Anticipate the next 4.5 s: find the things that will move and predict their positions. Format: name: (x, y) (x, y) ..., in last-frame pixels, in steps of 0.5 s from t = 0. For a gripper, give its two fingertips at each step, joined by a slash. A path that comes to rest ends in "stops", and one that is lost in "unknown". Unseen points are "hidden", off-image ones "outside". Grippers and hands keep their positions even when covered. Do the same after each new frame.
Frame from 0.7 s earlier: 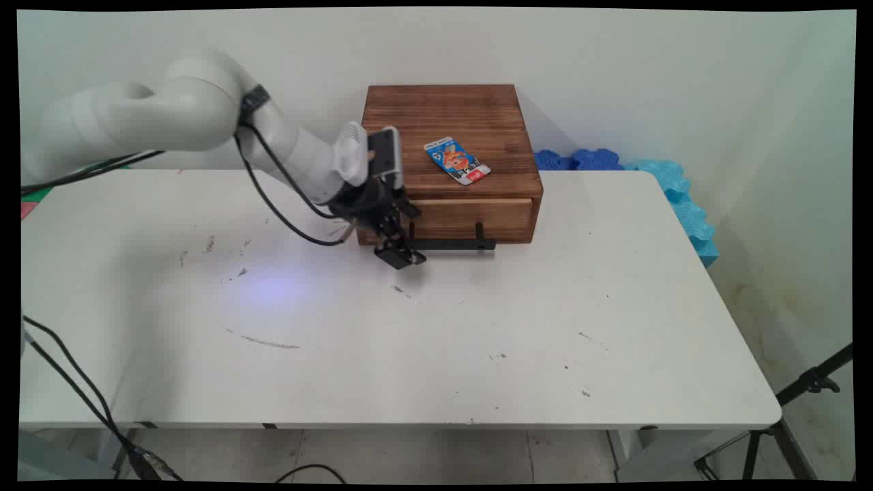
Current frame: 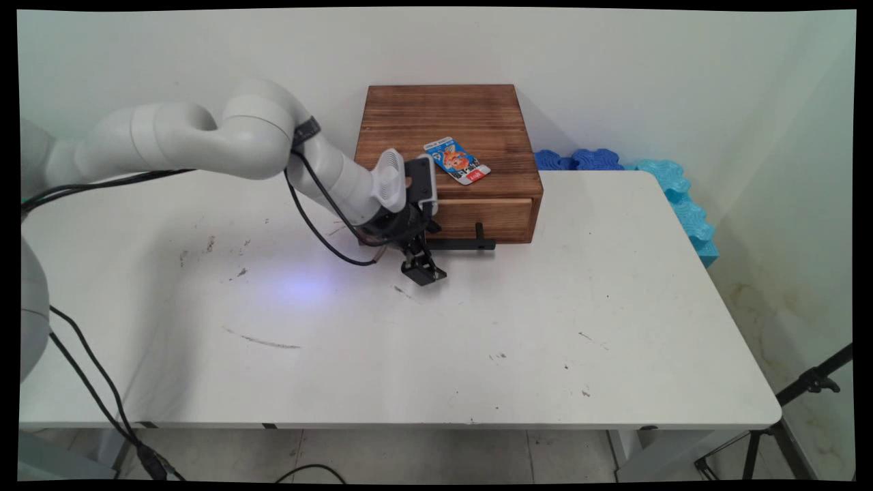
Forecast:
wooden drawer with black handle: (445, 172) (445, 174) (445, 176) (445, 182) (447, 196) (448, 213) (451, 234) (452, 252) (453, 265) (454, 277)
blue rectangular box: hidden hidden hidden hidden hidden (476, 218) (478, 237) (479, 255) (480, 268) (481, 280)
yellow and black snack packet: hidden hidden hidden hidden hidden (427, 201) (428, 219) (428, 235) (428, 246) (428, 257)
black robot gripper: (439, 229)/(445, 276) (441, 236)/(447, 283) (443, 242)/(450, 291) (444, 254)/(451, 304) (443, 275)/(451, 327) (441, 298)/(450, 354) (440, 327)/(450, 388) (439, 354)/(450, 419) (438, 371)/(449, 439) (438, 389)/(449, 460)

